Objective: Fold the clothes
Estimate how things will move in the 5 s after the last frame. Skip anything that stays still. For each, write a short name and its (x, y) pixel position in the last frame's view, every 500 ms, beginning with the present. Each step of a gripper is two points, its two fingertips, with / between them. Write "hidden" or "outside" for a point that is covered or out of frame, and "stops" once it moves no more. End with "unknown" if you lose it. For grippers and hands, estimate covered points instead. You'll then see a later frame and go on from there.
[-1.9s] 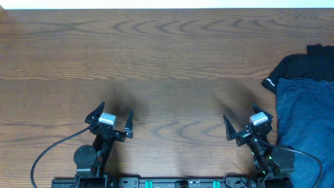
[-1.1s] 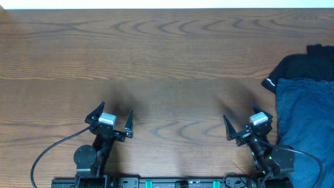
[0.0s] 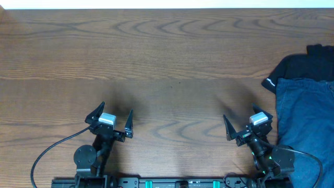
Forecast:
dark blue shorts: (309, 128) (309, 128) (309, 128) (309, 128) (309, 128) (309, 128) (309, 128) (309, 128) (309, 128) (306, 121) (268, 107)
robot's left gripper: (105, 103)/(132, 111) (105, 103)/(132, 111) (105, 103)/(132, 111) (105, 103)/(132, 111) (114, 104)/(139, 115) (100, 96)/(129, 103) (105, 86)/(132, 86) (109, 87)/(135, 87) (109, 89)/(135, 89) (109, 91)/(135, 91) (93, 94)/(123, 93)
robot's right gripper: (224, 115)/(250, 104) (224, 115)/(250, 104) (224, 115)/(250, 104) (225, 114)/(252, 103) (224, 113)/(249, 102) (229, 96)/(255, 87) (224, 62)/(250, 62) (276, 64)/(292, 76) (276, 82)/(285, 88) (295, 71)/(295, 71) (237, 46)/(237, 46)

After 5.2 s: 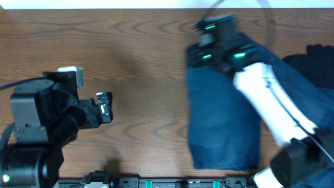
dark blue shorts: (243, 100) (208, 99) (204, 100) (204, 100) (198, 100) (189, 101) (182, 103) (176, 106) (169, 109) (148, 103) (135, 100)
robot's left gripper: (77, 96)/(111, 94) (72, 95)/(106, 92) (111, 78)/(133, 76) (146, 84)/(150, 84) (130, 95)/(130, 95) (92, 106)/(92, 106) (112, 87)/(120, 85) (115, 84)/(126, 83) (132, 83)/(139, 83) (136, 80)/(136, 80) (100, 82)/(101, 82)
robot's right gripper: (184, 54)/(184, 54) (156, 70)/(170, 64) (216, 40)/(235, 39) (232, 50)/(233, 50) (235, 54)/(236, 54) (214, 71)/(218, 71) (196, 83)/(196, 83) (165, 94)/(165, 94) (199, 60)/(199, 60) (202, 64)/(202, 64) (201, 66)/(204, 66)

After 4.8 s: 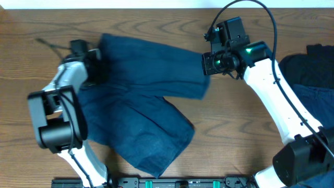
dark blue shorts: (136, 100) (134, 101) (135, 100) (138, 100) (140, 100) (140, 100) (141, 99) (141, 99) (143, 99) (146, 98) (159, 92)
robot's left gripper: (103, 79)/(103, 79) (104, 82)/(106, 82) (99, 86)/(102, 85) (99, 91)/(104, 90) (111, 87)/(116, 87) (112, 85)/(116, 85) (110, 86)/(117, 85) (109, 89)/(119, 88) (108, 93)/(120, 92) (107, 94)/(120, 93) (104, 105)/(119, 103)
robot's right gripper: (204, 65)/(205, 65) (189, 63)/(199, 63) (190, 54)/(196, 54) (202, 37)/(206, 38) (195, 60)/(198, 61) (174, 95)/(181, 94) (190, 119)/(190, 119) (216, 106)/(224, 103) (184, 125)/(193, 120) (198, 123)/(198, 123) (222, 99)/(222, 99)

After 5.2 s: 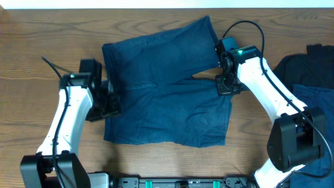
robot's left gripper: (104, 117)/(120, 113) (112, 132)/(114, 131) (97, 133)/(97, 133) (107, 133)/(115, 129) (111, 133)/(120, 130) (110, 134)/(120, 130) (113, 135)/(122, 131) (109, 137)/(109, 137) (105, 134)/(115, 128) (112, 134)/(112, 133) (103, 129)/(105, 128)
robot's right gripper: (229, 92)/(229, 92) (227, 88)/(227, 88) (225, 97)/(241, 96) (220, 130)/(231, 131) (216, 138)/(228, 139) (223, 134)/(234, 136) (228, 138)/(228, 138) (229, 137)/(229, 137) (229, 137)/(229, 137) (229, 136)/(229, 136) (234, 135)/(234, 135)

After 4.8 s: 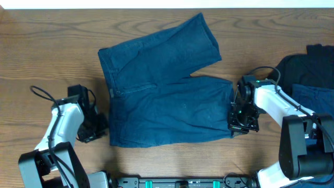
robot's left gripper: (103, 136)/(104, 136) (113, 131)/(123, 128) (116, 135)/(116, 135) (98, 127)/(99, 126) (101, 125)/(103, 124) (122, 115)/(124, 114) (124, 129)/(125, 129) stops
robot's right gripper: (232, 135)/(232, 135) (234, 134)/(234, 134) (234, 134)/(234, 134) (236, 133)/(236, 133) (235, 133)/(241, 134) (238, 80)/(238, 80) (225, 90)/(225, 90) (233, 83)/(239, 86) (226, 80)/(230, 82) (231, 83)/(235, 85) (227, 82)/(233, 85)

